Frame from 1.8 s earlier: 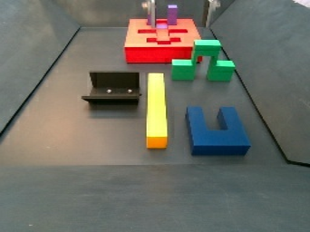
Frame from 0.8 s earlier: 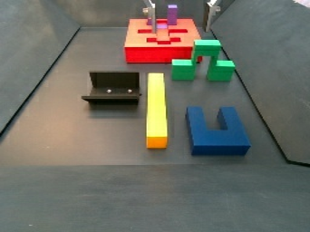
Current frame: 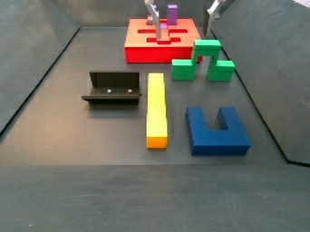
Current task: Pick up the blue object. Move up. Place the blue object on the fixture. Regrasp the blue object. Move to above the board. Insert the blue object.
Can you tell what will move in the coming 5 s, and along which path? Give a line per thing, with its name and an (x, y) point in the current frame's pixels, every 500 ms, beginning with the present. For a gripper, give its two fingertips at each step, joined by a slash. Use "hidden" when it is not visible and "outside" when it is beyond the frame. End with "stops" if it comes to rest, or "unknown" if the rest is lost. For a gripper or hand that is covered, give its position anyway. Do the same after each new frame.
gripper: (158, 36)/(202, 35) (147, 52)/(192, 51) (150, 86)/(194, 84) (174, 93)/(217, 92) (172, 96)/(214, 95) (171, 104)/(212, 104) (170, 110)/(210, 109) (170, 114)/(209, 113) (181, 113)/(199, 112) (180, 111)/(197, 111) (178, 111)/(196, 111)

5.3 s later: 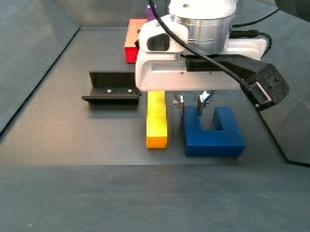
blue U-shaped block: (213, 132) (204, 112) (195, 93) (177, 74) (153, 61) (139, 56) (129, 51) (125, 53) (121, 55) (118, 60) (115, 67)
gripper: (179, 112)/(197, 112) (181, 94)/(200, 95) (168, 77)/(188, 78) (141, 52)/(162, 54) (124, 36)/(146, 38) (109, 31)/(130, 35) (100, 24)/(121, 26) (96, 25)/(115, 26) (93, 35)/(111, 35) (92, 46)/(108, 45) (86, 58)/(102, 58)

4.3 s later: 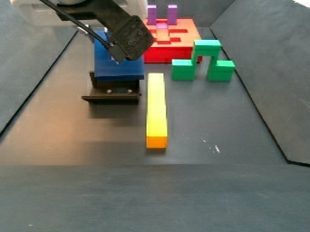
blue U-shaped block: (119, 57) (116, 64) (114, 71) (112, 75) stops
gripper: (91, 39)/(109, 39) (91, 56)/(106, 56) (77, 59)/(112, 58) (70, 38)/(108, 39) (63, 37)/(100, 41) (55, 40)/(92, 44) (52, 41)/(91, 45) (53, 43)/(94, 46) (71, 44)/(109, 47) (79, 39)/(116, 43) (79, 40)/(115, 42)

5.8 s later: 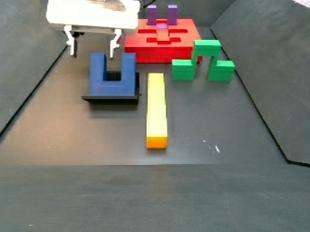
blue U-shaped block: (112, 75) (112, 75) (112, 75) (108, 72) (107, 71) (106, 67) (99, 37) (92, 1) hidden hidden hidden
gripper: (74, 56)/(109, 59) (75, 65)/(110, 67) (74, 67)/(109, 68) (86, 65)/(101, 66) (85, 64)/(101, 64) (86, 65)/(102, 65) (73, 28)/(91, 29) outside outside outside outside

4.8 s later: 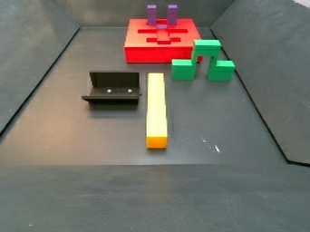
blue U-shaped block: hidden hidden hidden hidden (150, 8) (158, 19) (160, 22) (163, 23) (165, 25) (166, 28) (165, 32)
gripper: outside outside outside outside outside (139, 13)/(152, 14) (138, 15)/(152, 15) (145, 14)/(158, 14) (143, 15)/(155, 16) (146, 18)/(159, 19) (145, 21)/(157, 22)

